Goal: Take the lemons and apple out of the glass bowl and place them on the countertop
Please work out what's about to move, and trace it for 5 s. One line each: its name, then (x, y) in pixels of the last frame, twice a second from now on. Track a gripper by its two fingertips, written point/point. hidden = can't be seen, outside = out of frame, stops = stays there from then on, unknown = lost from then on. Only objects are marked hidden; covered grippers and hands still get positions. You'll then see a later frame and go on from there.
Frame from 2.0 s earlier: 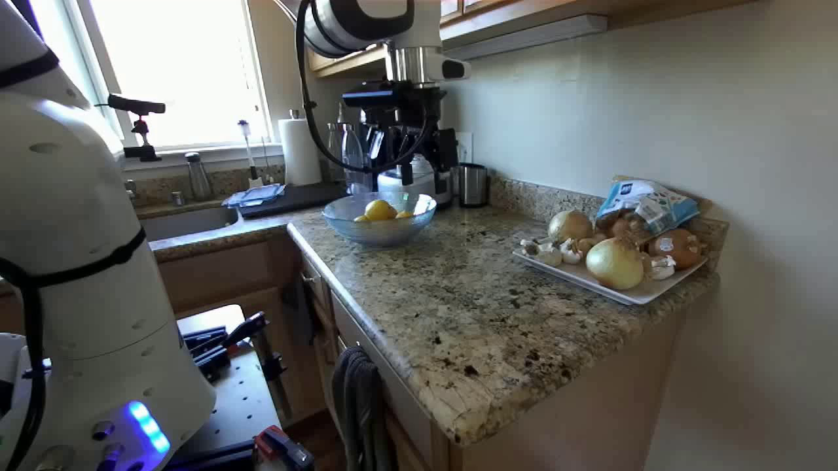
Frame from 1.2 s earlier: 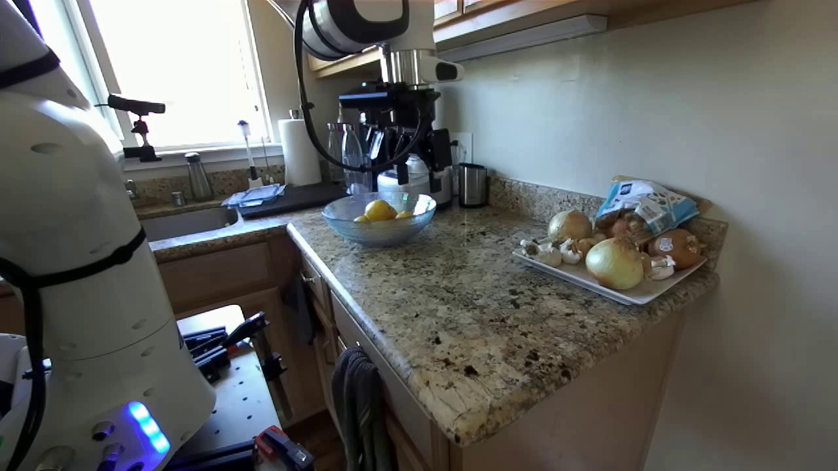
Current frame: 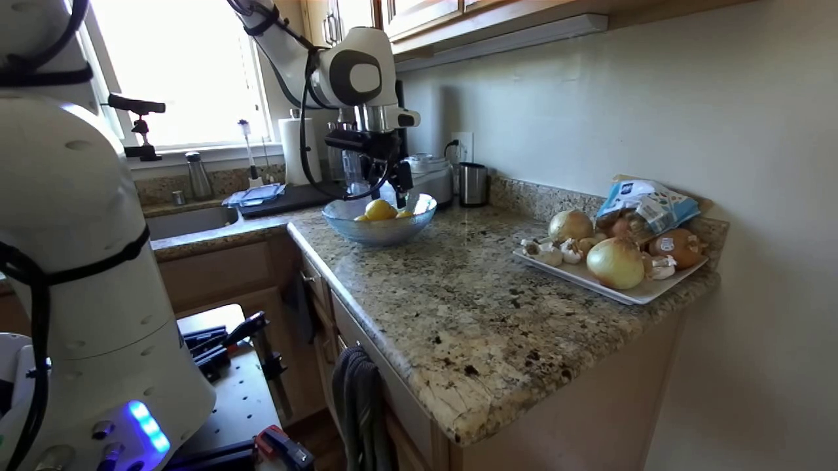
yellow lemon: (380, 213) (380, 213) (380, 213) (380, 213) (380, 213) (379, 211) (384, 193) (392, 178) (413, 189) (440, 226) (456, 250)
gripper: (401, 206)/(378, 199) (398, 208)/(376, 199) (387, 210)/(371, 200) (384, 214)/(372, 200) (381, 221)/(372, 206) (380, 218)/(375, 208) (388, 204)/(381, 194) (397, 186)/(387, 178) (428, 190)/(414, 185) (458, 233)/(444, 228) (464, 270)/(451, 262)

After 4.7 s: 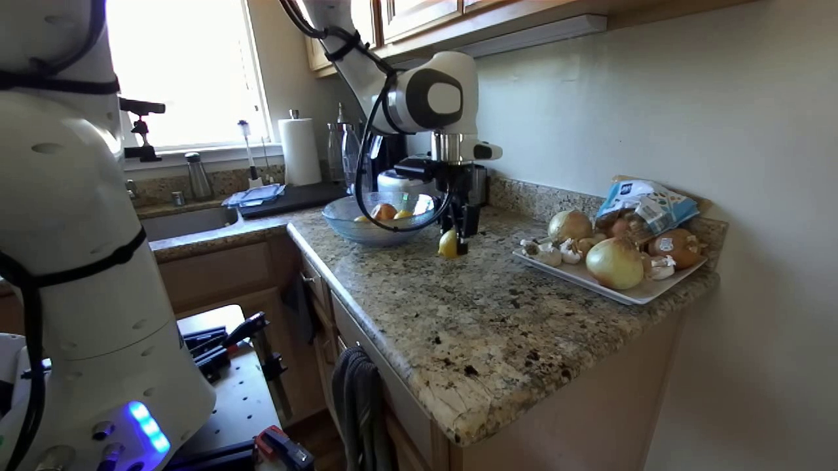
yellow lemon: (453, 243) (458, 256) stops
gripper: (462, 253)/(449, 247) (463, 275)/(449, 266) (456, 248)/(435, 237) (427, 198)/(405, 193) (387, 187)/(364, 184) (367, 203)/(347, 198) (364, 208)/(346, 201) (364, 211)/(354, 201) (365, 217)/(361, 207) (360, 235)/(358, 224) (363, 236)/(362, 226)

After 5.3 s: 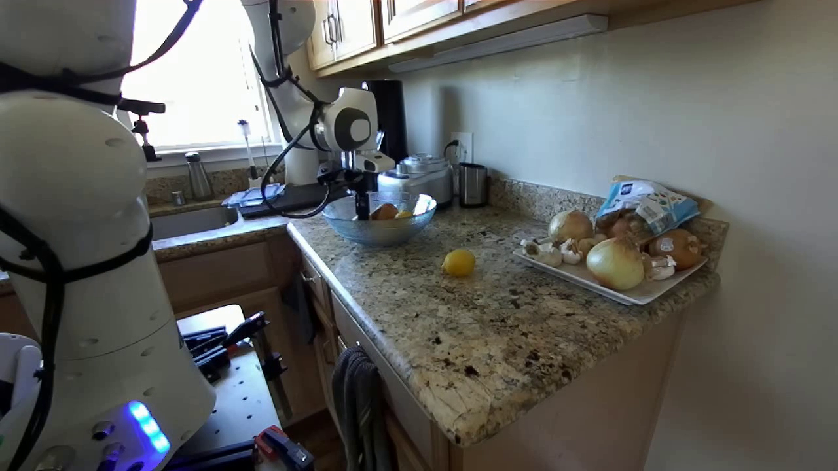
small yellow lemon: (363, 226) (361, 206) (374, 175) (409, 172) (419, 197) (419, 208) (420, 220) (426, 240) (426, 249) (436, 252) (437, 252)
gripper: (365, 234)/(363, 227) (359, 218)/(357, 211) (376, 184)/(374, 178) (412, 183)/(411, 178) (422, 211)/(424, 204) (420, 219)/(423, 212) (418, 231)/(421, 223) (429, 255)/(433, 245) (426, 264)/(431, 254) (425, 256)/(433, 241) (431, 218)/(434, 203)

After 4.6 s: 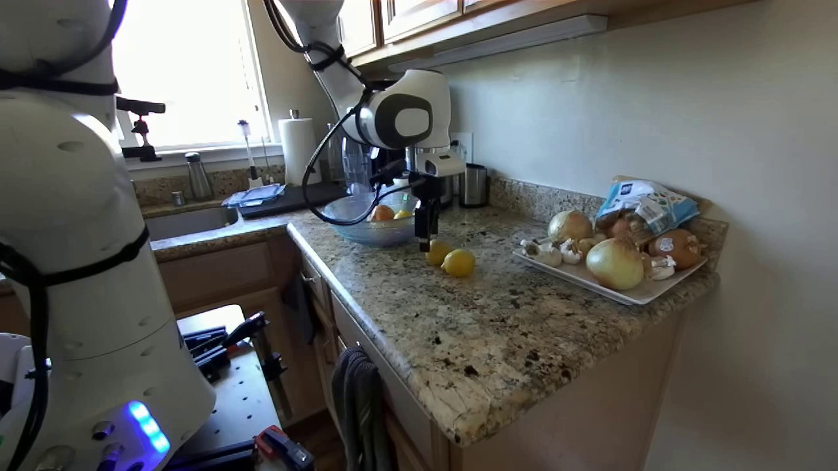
gripper: (426, 250)/(433, 234) (432, 209)/(434, 195) (409, 178)/(402, 167) (398, 181)/(385, 171) (386, 193)/(375, 183) (394, 198)/(386, 189) (404, 206)/(400, 197) (405, 218)/(404, 209) (400, 225)/(400, 215) stops

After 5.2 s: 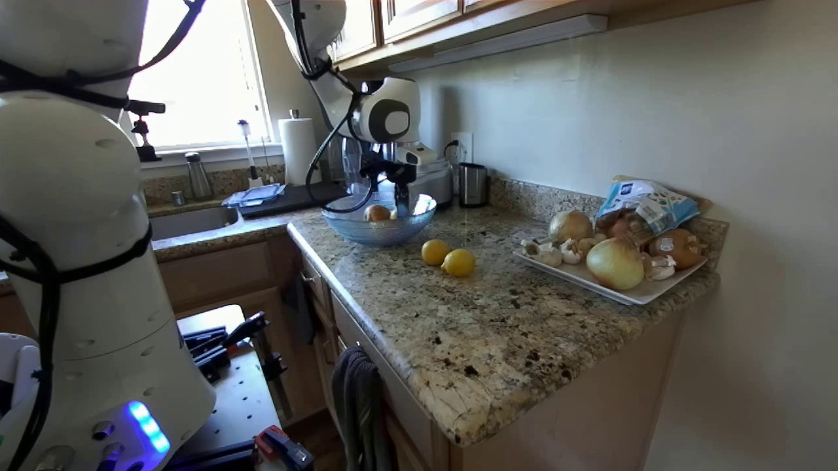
large yellow lemon: (401, 220) (394, 190) (407, 168) (411, 165) (433, 180) (459, 199) (486, 219) (501, 240) (504, 253) (501, 263) (500, 269)
gripper: (403, 227)/(401, 218) (396, 202)/(392, 194) (409, 173)/(406, 166) (414, 174)/(410, 168) (425, 176)/(421, 170) (462, 189)/(458, 183) (491, 226)/(487, 218) (507, 251)/(503, 240) (511, 266)/(507, 254) (509, 265)/(503, 250) (514, 255)/(506, 239)

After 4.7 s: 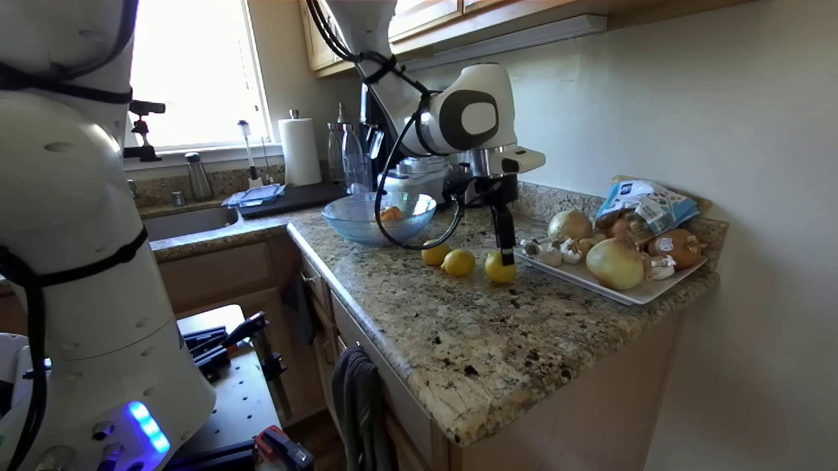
gripper: (509, 263)/(503, 247) (517, 235)/(508, 222) (493, 186)/(482, 178) (452, 172)/(435, 167) (424, 182)/(400, 180) (418, 185)/(393, 183) (401, 188)/(373, 185) (390, 201)/(359, 198) (391, 221)/(359, 217) (394, 226)/(362, 222) (398, 223)/(366, 223)

